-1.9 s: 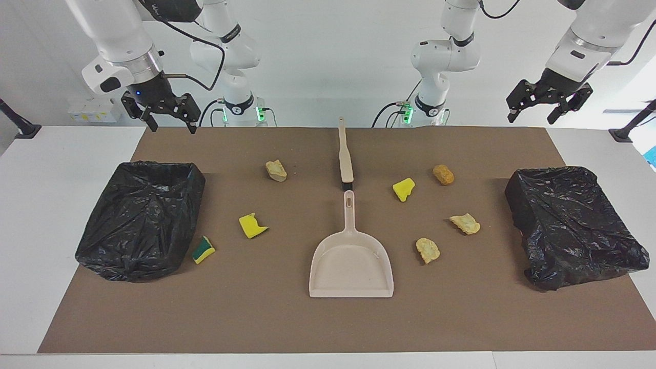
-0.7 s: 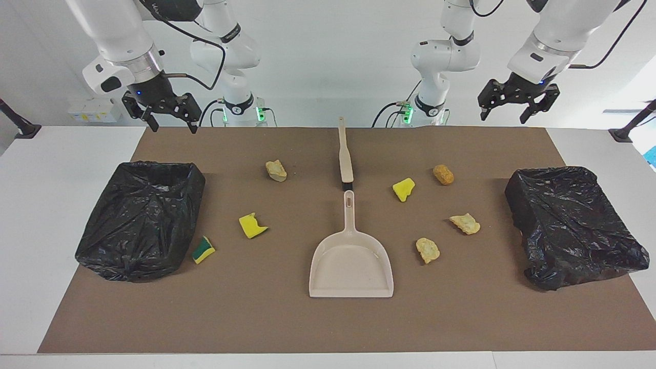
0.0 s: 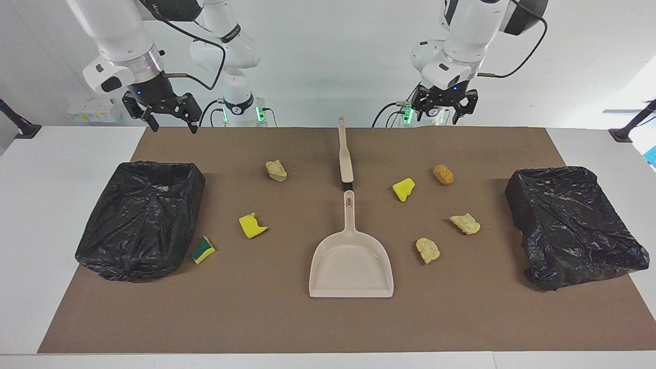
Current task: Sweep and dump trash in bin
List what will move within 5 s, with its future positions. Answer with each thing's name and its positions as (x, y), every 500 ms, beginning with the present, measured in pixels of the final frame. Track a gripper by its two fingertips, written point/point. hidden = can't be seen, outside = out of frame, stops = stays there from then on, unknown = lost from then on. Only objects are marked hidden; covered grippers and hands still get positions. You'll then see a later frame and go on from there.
beige hand brush with black bristles: (345, 159) (345, 159) (345, 159) (345, 159) (345, 159) (342, 159) (349, 160) (390, 169) (430, 174) (460, 169) (468, 158)
robot's left gripper: (420, 119)/(453, 122) (382, 126)/(411, 129) (350, 131)/(376, 132) (335, 134)/(359, 135) (330, 133)/(351, 134) (336, 135)/(343, 135) (344, 135)/(351, 135) (376, 140)/(384, 140) (423, 144)/(431, 143) (441, 138)/(448, 136) (439, 133)/(445, 129)
robot's right gripper: (158, 129)/(194, 131) (174, 141)/(210, 141) (197, 160)/(232, 160) (234, 181)/(268, 182) (260, 192)/(293, 193) (273, 196)/(305, 197) (284, 198)/(315, 199) (286, 198)/(318, 198) (313, 199)/(344, 200) (334, 201)/(362, 201) (334, 206)/(359, 206)

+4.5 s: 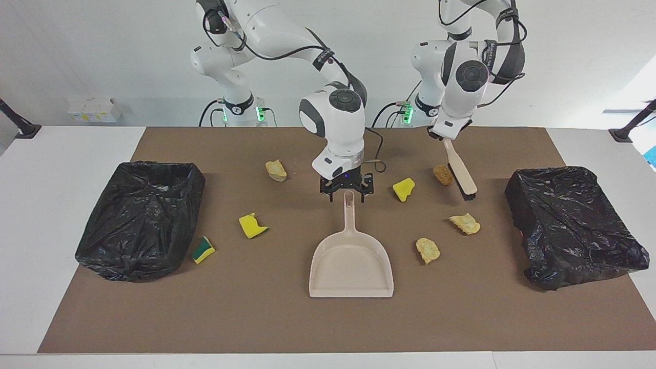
beige dustpan: (351, 260) (351, 260) (351, 260) (349, 262) (352, 262) (343, 248) (339, 232) (341, 223) stops
beige hand brush with black bristles: (459, 170) (469, 157) (450, 165) (440, 176) (451, 183) (480, 200) (488, 215) (466, 216) (440, 207) (434, 206) (450, 230)
orange-brown nugget: (443, 174) (443, 174) (438, 177) (426, 186) stops
pale yellow foam scrap: (465, 223) (465, 223) (465, 223) (465, 223) (465, 223) (465, 223) (462, 222) (445, 219) (418, 210) (409, 204) (410, 205)
robot's left gripper: (440, 139)/(448, 137) (441, 133)/(447, 129) (423, 146)/(428, 142) (416, 156)/(421, 152) (429, 153)/(436, 151) (469, 164)/(477, 163) (478, 186)/(487, 186) (465, 186)/(473, 187) (449, 178)/(456, 182) (449, 171)/(457, 175) (473, 202)/(481, 207)
robot's right gripper: (333, 201)/(361, 201) (335, 205)/(360, 205) (334, 210)/(357, 210) (340, 214)/(349, 213) (337, 215)/(347, 214) (307, 208)/(316, 203) (291, 209)/(295, 200) (296, 210)/(299, 202) stops

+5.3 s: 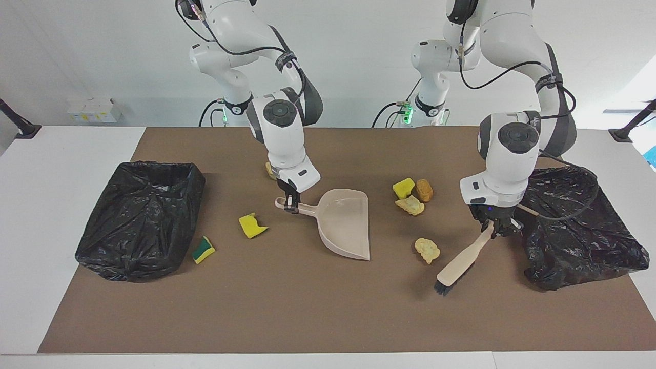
beige dustpan: (339, 221) (339, 221) (339, 221) (339, 221) (341, 218) (346, 208) (350, 202) (354, 201) stops
beige hand brush with black bristles: (464, 259) (454, 249) (443, 225) (438, 202) (448, 192) (448, 178) (429, 171) (403, 176) (373, 180) (389, 188) (424, 205)
yellow sponge piece: (404, 188) (404, 188) (403, 186) (403, 182) (403, 182) (403, 182) (402, 182) (383, 184) (352, 188) (362, 184) (363, 183)
orange-brown nugget: (424, 190) (424, 190) (424, 190) (424, 190) (424, 190) (424, 190) (421, 191) (397, 196) (364, 202) stops
pale yellow foam scrap: (410, 205) (410, 205) (409, 202) (407, 198) (407, 198) (407, 198) (406, 198) (388, 205) (361, 216) stops
pale yellow foam scrap: (427, 250) (427, 248) (416, 230) (409, 216) stops
robot's left gripper: (485, 230)/(494, 235) (479, 228)/(486, 233) (467, 197)/(474, 202) (454, 175)/(461, 180) (455, 160)/(464, 161) (426, 146)/(433, 143) (410, 146)/(417, 143) (385, 155)/(391, 153) (360, 151)/(367, 151) (380, 158)/(387, 158) (421, 173)/(429, 174)
robot's right gripper: (295, 213)/(297, 205) (295, 213)/(297, 205) (295, 213)/(297, 205) (295, 213)/(297, 205) (295, 213)/(297, 205) (305, 206)/(304, 198) (307, 201)/(307, 193) (312, 198)/(312, 191) (318, 198)/(318, 191) stops

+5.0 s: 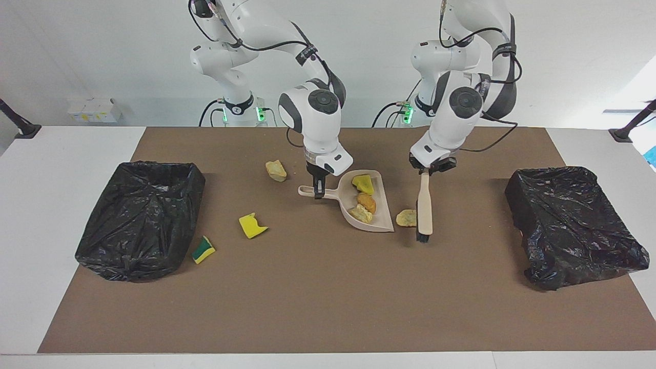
beige dustpan: (359, 200) (359, 200) (359, 200) (359, 200) (359, 200) (353, 203) (333, 203) (296, 207) (249, 211) (187, 205) (142, 197)
beige hand brush with black bristles: (424, 205) (430, 207) (403, 195) (396, 187) (407, 176) (401, 157) (380, 145) (368, 141) stops
yellow sponge piece: (363, 183) (363, 183) (363, 183) (363, 183) (363, 183) (357, 186) (338, 185) (306, 186) (266, 190) (207, 185) (163, 179)
orange-brown nugget: (366, 202) (366, 202) (357, 198) (352, 196) (352, 196) (346, 198) (325, 197) (289, 198) (243, 201) (182, 195) (138, 186)
pale yellow foam scrap: (361, 213) (361, 213) (360, 213) (360, 213) (360, 213) (354, 215) (331, 216) (292, 220) (241, 223) (175, 217) (130, 209)
pale yellow foam scrap: (409, 218) (405, 216) (383, 206) (373, 200) (373, 201) (368, 204) (348, 204) (312, 208) (266, 213) (202, 208) (158, 203)
robot's left gripper: (421, 173)/(429, 174) (442, 180)/(450, 183) (413, 165)/(420, 169) (400, 159)/(407, 161) (407, 142)/(415, 142) (391, 128)/(398, 127) (373, 118)/(380, 118) (358, 116)/(364, 116) (355, 116)/(362, 116) (355, 116)/(362, 116) (357, 121)/(367, 120)
robot's right gripper: (318, 198)/(318, 191) (318, 198)/(318, 191) (318, 199)/(318, 191) (318, 199)/(318, 191) (318, 199)/(318, 191) (314, 199)/(314, 192) (287, 197)/(288, 188) (251, 197)/(253, 189) (193, 195)/(198, 186) (125, 187)/(133, 178) (75, 172)/(83, 163)

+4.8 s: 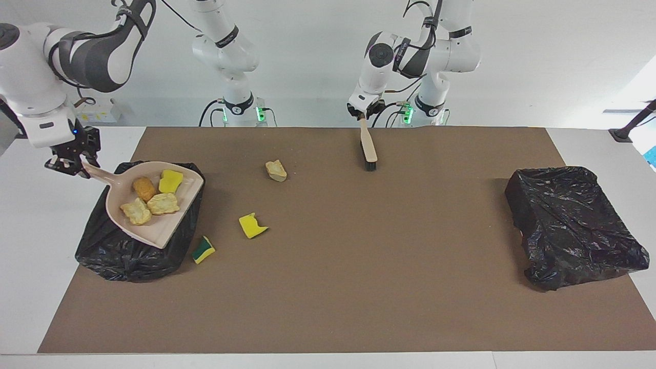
beige dustpan: (150, 200) (124, 191) (104, 185) (99, 180) (98, 173) (126, 178) (147, 194) (185, 206) (244, 221) (300, 237) (343, 243)
yellow sponge piece: (170, 181) (149, 175) (149, 175) (149, 177) (155, 180) hidden hidden hidden (156, 181) stops
orange-brown nugget: (145, 189) (126, 181) (132, 182) (129, 184) (165, 187) (168, 188) hidden hidden (168, 188) stops
pale yellow foam scrap: (135, 211) (120, 205) (120, 208) (117, 231) stops
pale yellow foam scrap: (163, 204) (147, 200) (150, 200) (149, 201) (147, 197) hidden hidden hidden (145, 195) stops
robot's left gripper: (357, 119)/(365, 118) (356, 124)/(373, 123) (364, 140)/(388, 140) (387, 164)/(414, 164) (439, 163)/(471, 164) (483, 138)/(519, 139) (493, 125)/(529, 126) (499, 121)/(535, 122) stops
robot's right gripper: (86, 176)/(94, 168) (56, 164)/(64, 155) (42, 147)/(52, 139) (39, 139)/(50, 131) (35, 134)/(44, 125) (61, 142)/(70, 133) (97, 145)/(109, 140) (161, 149)/(174, 146) (228, 164)/(240, 163) (297, 187)/(308, 186) (332, 194)/(342, 193)

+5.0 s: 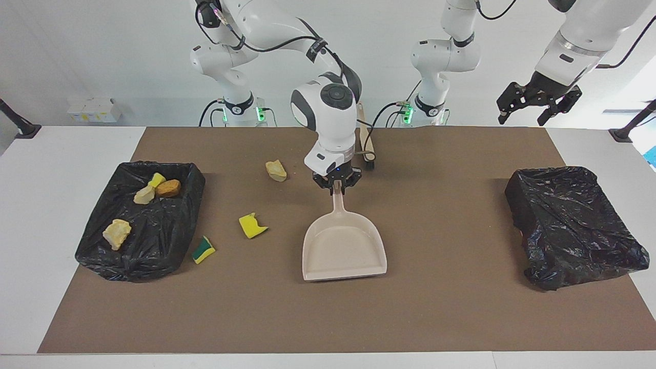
beige dustpan: (343, 243) (358, 240) stops
beige hand brush with black bristles: (366, 141) (366, 141) hidden (366, 141) (366, 141) (366, 141) (366, 141) (366, 141) (366, 141) (360, 140) (352, 137)
robot's left gripper: (503, 121)/(540, 122) (503, 121)/(540, 122) (503, 121)/(540, 122) (499, 121)/(535, 122) (495, 120)/(532, 121) (473, 126)/(510, 129) (428, 150)/(463, 153) (388, 164)/(419, 167) (356, 191)/(385, 192) (348, 204)/(376, 203) (340, 204)/(367, 204)
robot's right gripper: (332, 194)/(342, 193) (345, 193)/(358, 192) (338, 178)/(366, 176) (348, 150)/(375, 149) (351, 131)/(376, 130) (348, 122)/(370, 121) (349, 117)/(371, 116) (354, 122)/(370, 121) (356, 123)/(368, 122) (358, 122)/(365, 122) (344, 116)/(351, 117)

